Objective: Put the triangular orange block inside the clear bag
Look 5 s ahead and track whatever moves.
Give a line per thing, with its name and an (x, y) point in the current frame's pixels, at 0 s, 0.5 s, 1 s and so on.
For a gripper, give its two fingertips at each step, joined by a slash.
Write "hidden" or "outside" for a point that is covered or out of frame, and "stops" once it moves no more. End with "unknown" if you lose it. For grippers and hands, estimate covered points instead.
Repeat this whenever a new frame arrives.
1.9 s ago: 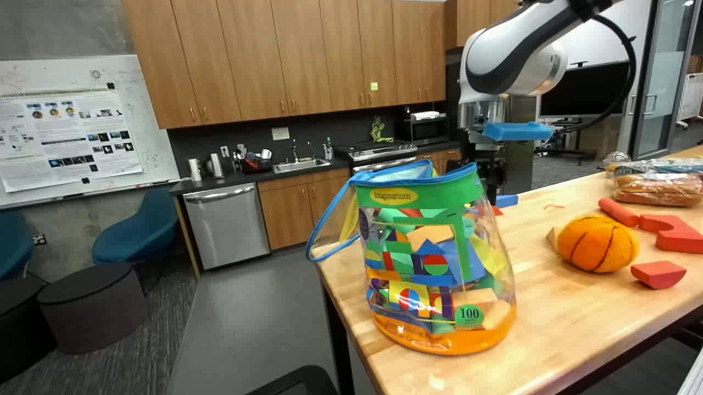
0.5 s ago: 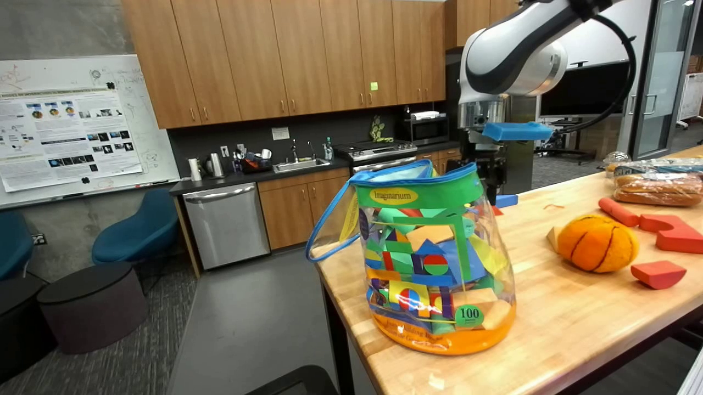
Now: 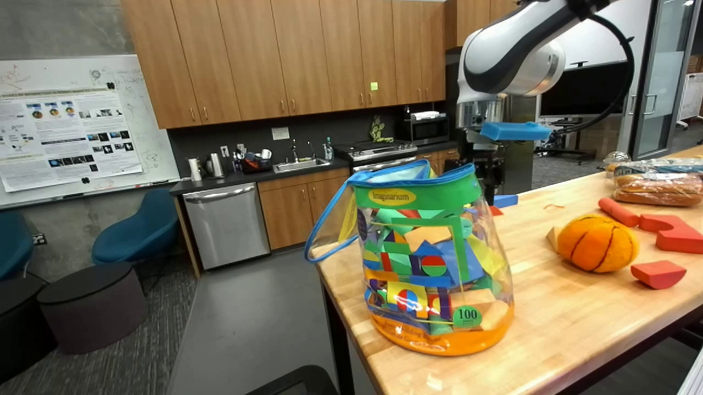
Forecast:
gripper: (486, 207)/(457, 210) (496, 195)/(465, 193) (532, 184)/(502, 179) (548, 178)/(517, 174) (539, 166)/(509, 164) (527, 148)/(497, 147) (518, 143)/(489, 140) (516, 146)/(487, 144) (513, 170)/(485, 170) (512, 187)/(485, 190) (508, 192)/(484, 197)

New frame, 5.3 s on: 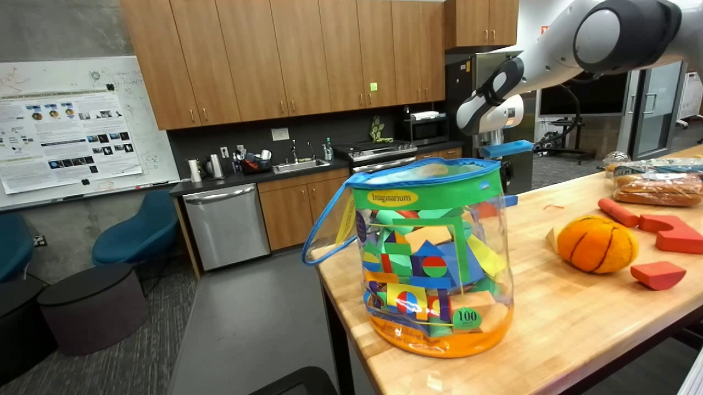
gripper: (503, 193)/(480, 198) (503, 194)/(480, 199) (503, 194)/(479, 199) (501, 198)/(478, 203) (501, 200)/(478, 205) (500, 205)/(477, 210) (495, 208)/(479, 211) (495, 207)/(480, 211) (497, 206)/(482, 210) (496, 190)/(482, 194) (496, 174)/(481, 178)

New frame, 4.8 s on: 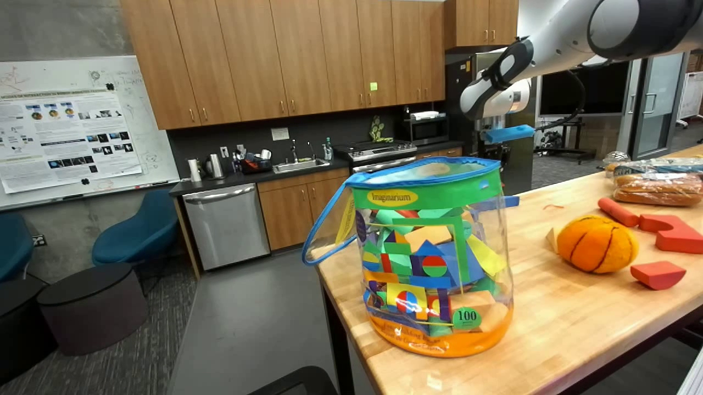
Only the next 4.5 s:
triangular orange block: hidden hidden hidden hidden (470, 126) (445, 131) (421, 136) (401, 143) (401, 157) (401, 170)
gripper: (496, 179)/(481, 183) (494, 165)/(479, 169) (490, 144)/(476, 150) (489, 129)/(476, 135) (479, 119)/(466, 127) (457, 113)/(444, 124) (426, 122)/(413, 132) (410, 135)/(397, 146) (417, 145)/(405, 158) (420, 155)/(407, 169)

